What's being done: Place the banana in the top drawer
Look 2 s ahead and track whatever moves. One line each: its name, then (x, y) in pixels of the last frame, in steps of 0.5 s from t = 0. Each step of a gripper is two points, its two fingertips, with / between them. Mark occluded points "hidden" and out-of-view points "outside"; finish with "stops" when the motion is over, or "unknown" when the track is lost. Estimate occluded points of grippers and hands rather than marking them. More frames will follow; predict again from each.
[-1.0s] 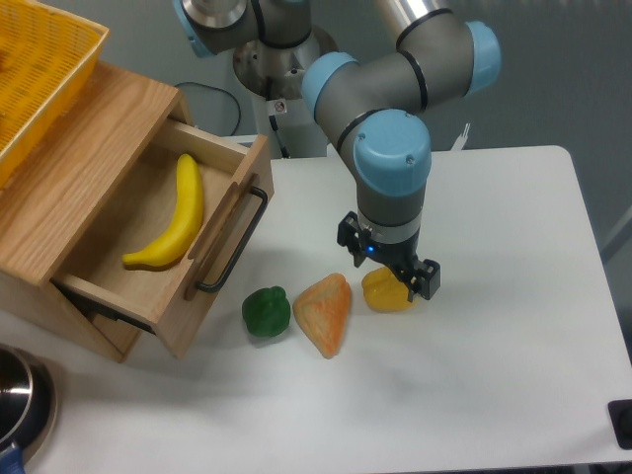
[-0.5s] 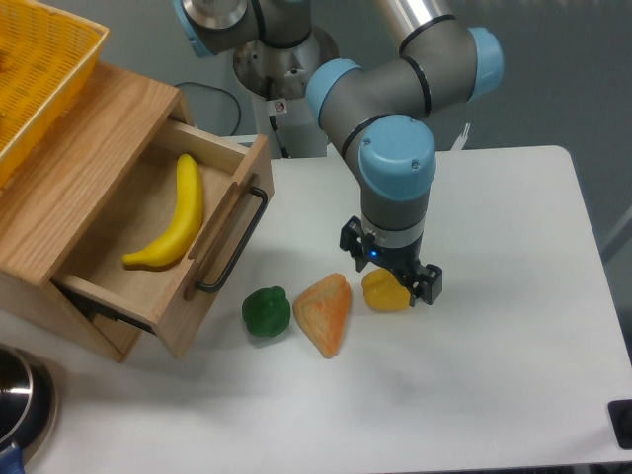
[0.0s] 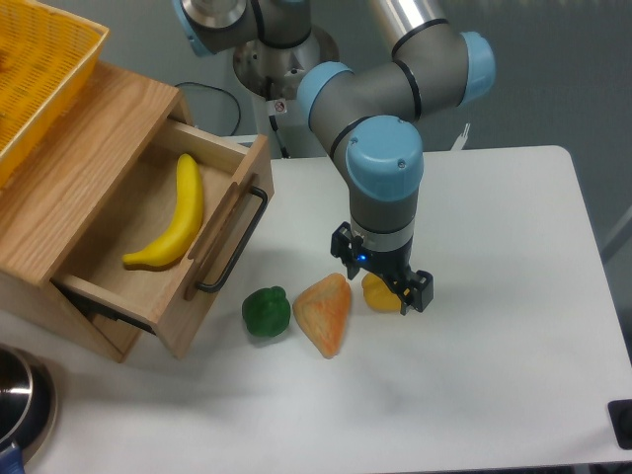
gripper: (406, 308)/(357, 276) (408, 297)/(357, 266) (367, 256)/(312, 233) (221, 179)/(205, 173) (219, 181)/(164, 156)

